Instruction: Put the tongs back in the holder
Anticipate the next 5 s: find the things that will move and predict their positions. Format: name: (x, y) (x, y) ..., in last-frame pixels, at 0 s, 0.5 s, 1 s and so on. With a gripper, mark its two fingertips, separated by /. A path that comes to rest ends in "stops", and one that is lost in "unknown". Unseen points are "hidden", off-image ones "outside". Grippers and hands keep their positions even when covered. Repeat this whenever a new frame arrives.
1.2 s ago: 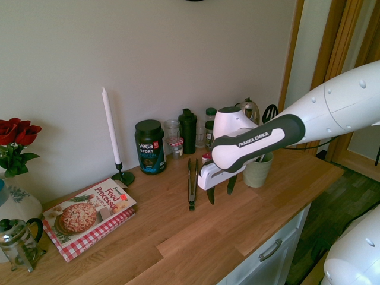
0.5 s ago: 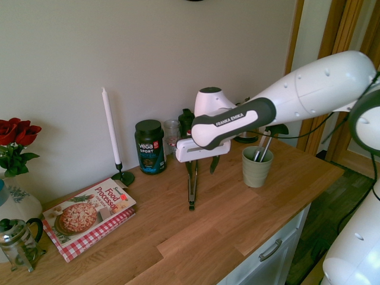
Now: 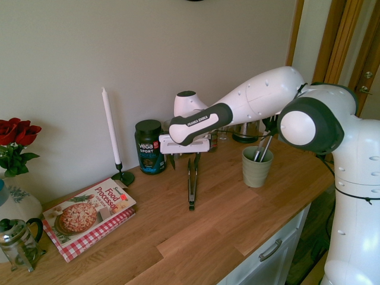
black and steel tongs: (192, 184) (192, 184) (192, 184) (192, 184) (193, 185) (193, 171) (194, 153) (203, 139) (229, 132) (255, 126) (259, 138)
robot gripper: (175, 170)/(196, 169) (173, 172)/(195, 171) (175, 176)/(194, 175) (179, 178)/(193, 177) (186, 179)/(192, 179) (188, 163)/(193, 162) (188, 140)/(194, 139) (197, 123)/(204, 122) (224, 117)/(230, 116) (251, 111)/(257, 111) (255, 122)/(262, 122)

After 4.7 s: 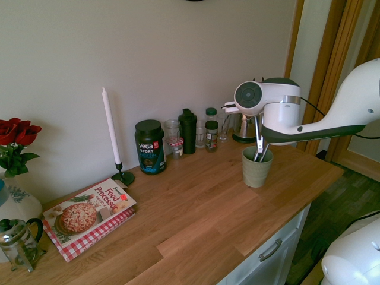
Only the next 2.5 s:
black and steel tongs: (259, 130) (258, 145) (258, 150) (256, 152) hidden hidden
robot gripper: (255, 114)/(262, 114) (254, 129)/(261, 129) (252, 135)/(262, 135) (241, 142)/(263, 141) (224, 155)/(249, 151) (213, 163)/(239, 158)

